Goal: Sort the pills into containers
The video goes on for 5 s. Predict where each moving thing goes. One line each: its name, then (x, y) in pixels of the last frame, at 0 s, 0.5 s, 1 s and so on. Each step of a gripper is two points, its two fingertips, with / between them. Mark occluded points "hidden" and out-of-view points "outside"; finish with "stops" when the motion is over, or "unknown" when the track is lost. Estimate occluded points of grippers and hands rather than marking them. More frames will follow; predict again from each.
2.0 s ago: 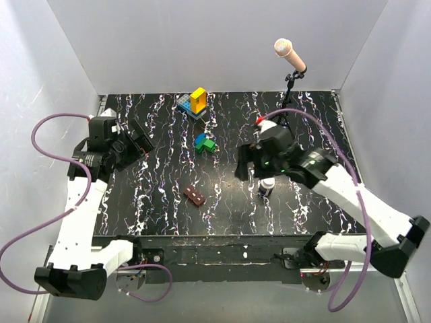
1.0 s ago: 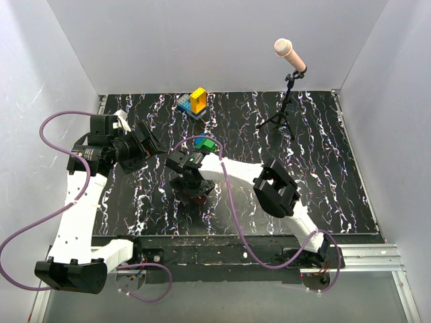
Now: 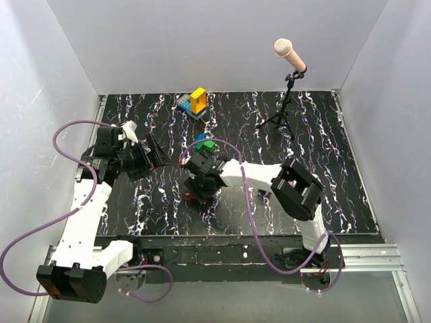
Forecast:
brown pill organizer: (195, 193) (193, 192) (191, 190) (191, 190) (191, 190) (197, 188) (199, 188) (199, 188) (199, 188) (205, 179) (211, 170)
robot's left gripper: (152, 172)/(172, 161) (156, 176)/(175, 165) (154, 172)/(173, 162) (159, 191)/(176, 176) (174, 196)/(190, 183) (188, 190)/(201, 182) (180, 174)/(200, 171) (188, 180)/(206, 190) (190, 186)/(200, 192) (197, 182)/(205, 185) (204, 179)/(212, 181)
robot's right gripper: (200, 201)/(210, 193) (200, 197)/(210, 186) (193, 196)/(203, 185) (210, 176)/(224, 170) (208, 180)/(219, 180) (205, 181)/(214, 183) (210, 177)/(220, 179) (222, 172)/(233, 175) (223, 173)/(234, 176) (223, 173)/(234, 177) (218, 163)/(224, 169)

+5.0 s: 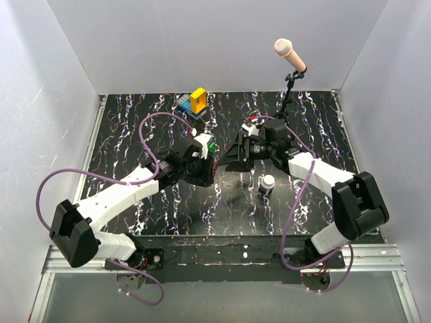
brown pill organizer: (211, 170) (213, 174) (211, 176) (212, 180) (221, 187) (223, 189) (225, 188) (225, 182) (214, 166) (211, 161) (212, 166)
robot's left gripper: (204, 179)/(212, 181) (205, 182)/(214, 185) (198, 182)/(220, 187) (191, 165)/(213, 165) (205, 168)/(216, 169) (218, 178)/(224, 178) (223, 182)/(225, 182) (222, 176)/(225, 176) (206, 160)/(208, 159) (203, 159)/(205, 157) (206, 165)/(210, 162)
robot's right gripper: (218, 163)/(224, 169) (211, 170)/(217, 174) (212, 174)/(213, 174) (215, 174)/(216, 174) (223, 180)/(223, 180) (224, 181)/(224, 181) (224, 180)/(224, 180) (226, 170)/(230, 167) (230, 167)/(235, 167) (234, 160)/(244, 155) (230, 162)/(244, 157)

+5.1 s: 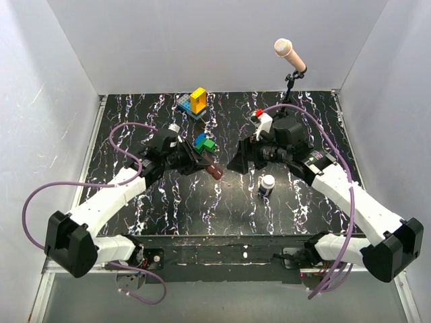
robot's right gripper: (228, 166)/(243, 158) (218, 180)/(231, 169) (215, 178)/(226, 169) (217, 177)/(222, 172) (217, 179)/(222, 174) (217, 179)/(222, 175) (219, 176)/(227, 169) (216, 178)/(228, 167) (217, 175)/(228, 166) (221, 171)/(234, 162) (225, 168)/(238, 159)

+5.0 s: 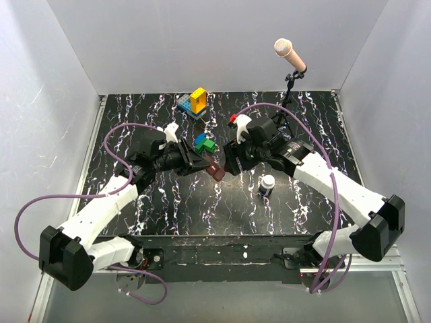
brown pill organizer: (214, 170) (215, 170) (216, 168) (216, 168) (217, 164) (218, 159) (218, 160) (218, 161) (217, 163) (217, 165) (220, 168)
robot's left gripper: (207, 166)/(209, 164) (207, 167)/(209, 165) (207, 165)/(210, 163) (207, 165)/(210, 163) (207, 161)/(209, 159) (208, 156)/(210, 154) (208, 158)/(210, 156) (209, 159)/(210, 157) (207, 161)/(212, 155) (202, 168)/(213, 158) (192, 165)/(207, 156)
robot's right gripper: (225, 168)/(238, 159) (228, 163)/(241, 157) (226, 166)/(239, 161) (230, 159)/(244, 155) (243, 157)/(251, 160) (236, 156)/(239, 159) (229, 155)/(230, 157) (228, 155)/(228, 155) (227, 155)/(227, 155) (228, 157)/(228, 157) (230, 161)/(230, 161)

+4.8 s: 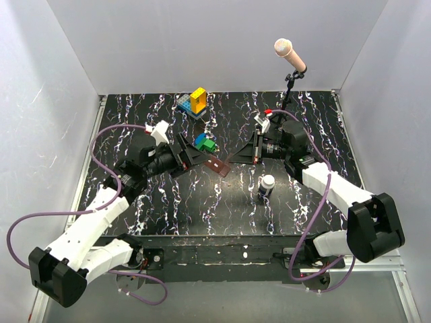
brown pill organizer: (218, 166) (224, 172) (229, 164) (238, 161) (241, 162) stops
robot's left gripper: (195, 166)/(209, 156) (189, 167)/(206, 159) (189, 168)/(206, 160) (189, 168)/(206, 160) (190, 167)/(206, 159) (190, 168)/(206, 160) (189, 170)/(205, 163) (191, 170)/(207, 163) (190, 177)/(208, 169) (165, 188)/(190, 184) (166, 185)/(191, 183)
robot's right gripper: (229, 159)/(229, 159) (233, 167)/(233, 167) (240, 162)/(240, 162) (248, 155)/(248, 155) (250, 158)/(250, 158) (251, 164)/(254, 168) (256, 155)/(265, 162) (262, 156)/(277, 162) (271, 161)/(288, 167) (277, 169)/(296, 176) (267, 168)/(288, 171)

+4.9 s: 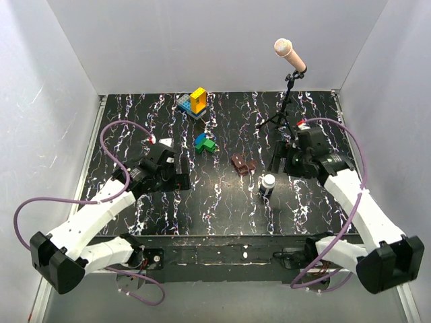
white pill bottle with dark label: (267, 186) (267, 186) (267, 186) (265, 186) (252, 174) (237, 175) (232, 178) (230, 179) (229, 180) (227, 179) (225, 176)
robot's left gripper: (164, 187)/(189, 184) (174, 184)/(198, 182) (176, 182)/(200, 181) (174, 182)/(198, 181) (177, 179)/(200, 181) (197, 176)/(213, 184) (214, 173)/(223, 185) (231, 182)/(235, 193) (233, 186)/(235, 192) (230, 182)/(235, 188) (223, 175)/(228, 182)
robot's right gripper: (269, 169)/(290, 173) (260, 180)/(280, 180) (259, 184)/(273, 185) (259, 185)/(271, 185) (248, 172)/(259, 172) (232, 173)/(239, 172) (230, 177)/(234, 176) (230, 178)/(232, 177) (230, 179)/(232, 178) (231, 171)/(238, 168) (231, 161)/(242, 163)

